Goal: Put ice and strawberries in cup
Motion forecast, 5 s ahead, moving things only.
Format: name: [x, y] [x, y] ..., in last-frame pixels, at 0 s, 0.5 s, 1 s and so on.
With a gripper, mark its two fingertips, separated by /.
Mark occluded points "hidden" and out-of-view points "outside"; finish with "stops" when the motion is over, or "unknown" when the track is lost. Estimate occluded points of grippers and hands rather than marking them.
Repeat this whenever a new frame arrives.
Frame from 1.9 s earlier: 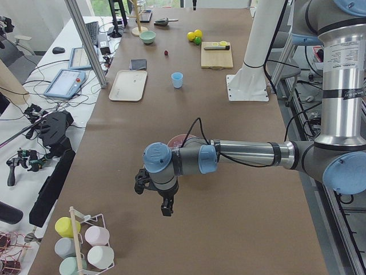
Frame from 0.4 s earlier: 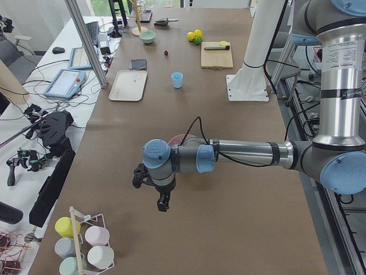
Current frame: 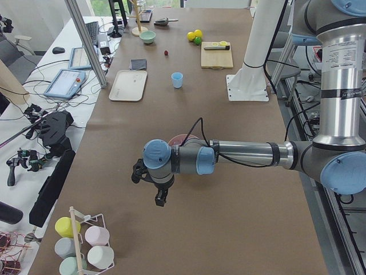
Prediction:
robot's left gripper: [164, 202]/[170, 181] [154, 200]/[163, 181] [148, 186]/[159, 168] [148, 163]/[158, 146] [159, 155]/[166, 139] [167, 155]/[174, 141] [176, 158]/[182, 144] [181, 158]/[185, 149] [181, 161]/[185, 153] stops

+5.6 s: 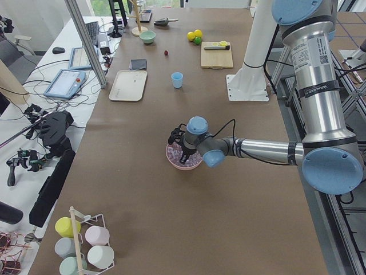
clear ice cube: [181, 163] [181, 160] [181, 158] [177, 153] [172, 148] [171, 144] [169, 140] [165, 127] [161, 110] [157, 93] [160, 81]
robot's left gripper: [183, 162]/[187, 156] [184, 159]/[185, 157] [185, 155]/[185, 155] [180, 150]/[180, 150] [172, 143]/[172, 143] [170, 140]/[170, 140] [171, 136]/[171, 136] [166, 127]/[166, 127] [159, 105]/[159, 105] [162, 89]/[162, 89] [162, 78]/[162, 78]

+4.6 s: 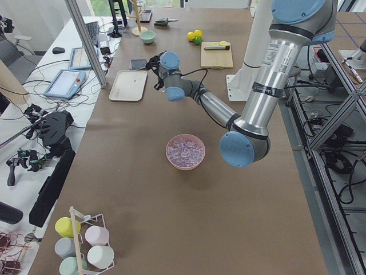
clear ice cube: [156, 89] [161, 79] [166, 69] [168, 65] [168, 65] [167, 66] [169, 69] [170, 71] [171, 72] [172, 73] hidden
robot's left gripper: [161, 86]/[162, 86] [163, 76]/[163, 76] [168, 68]/[168, 68] [173, 60]/[173, 60] [172, 59]/[172, 59] [169, 66]/[169, 66] [171, 69]/[171, 69] [174, 71]/[174, 71] [174, 71]/[176, 69] [172, 73]/[179, 64] [170, 77]/[176, 68]

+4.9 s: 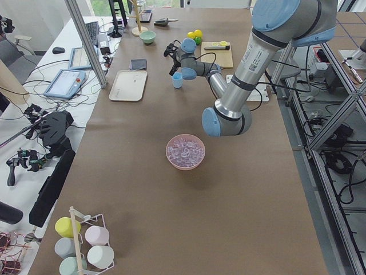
robot's left gripper: [171, 76]/[178, 66] [166, 90]/[173, 81] [161, 114]/[170, 104] [165, 139]/[175, 128] [173, 156]/[182, 144] [178, 156]/[185, 143] [182, 157]/[189, 145] [183, 156]/[189, 146] [184, 155]/[189, 147] [186, 153]/[188, 149] [187, 150]/[187, 150]

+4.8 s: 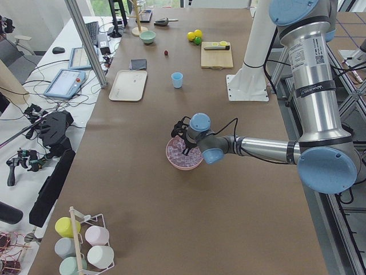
robot's left gripper: [187, 151]/[187, 150] [188, 148]/[188, 148] [185, 146]/[186, 144] [181, 152]/[188, 141] [179, 154]/[185, 144] [179, 154]/[184, 145] [180, 153]/[185, 145] [181, 153]/[186, 145] stops

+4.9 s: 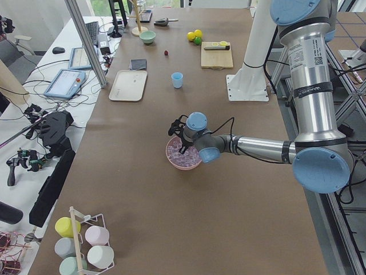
clear ice cube: [181, 153] [179, 150] [177, 147] hidden hidden hidden [172, 82] hidden hidden hidden hidden
robot's left gripper: [183, 151]/[185, 147] [182, 148]/[185, 144] [181, 143]/[183, 139] [174, 129]/[177, 124] [169, 103]/[171, 98] [174, 84]/[176, 80] [175, 77]/[176, 73] [176, 74]/[177, 70] [174, 74]/[175, 70] [173, 77]/[176, 67] [166, 86]/[171, 74]

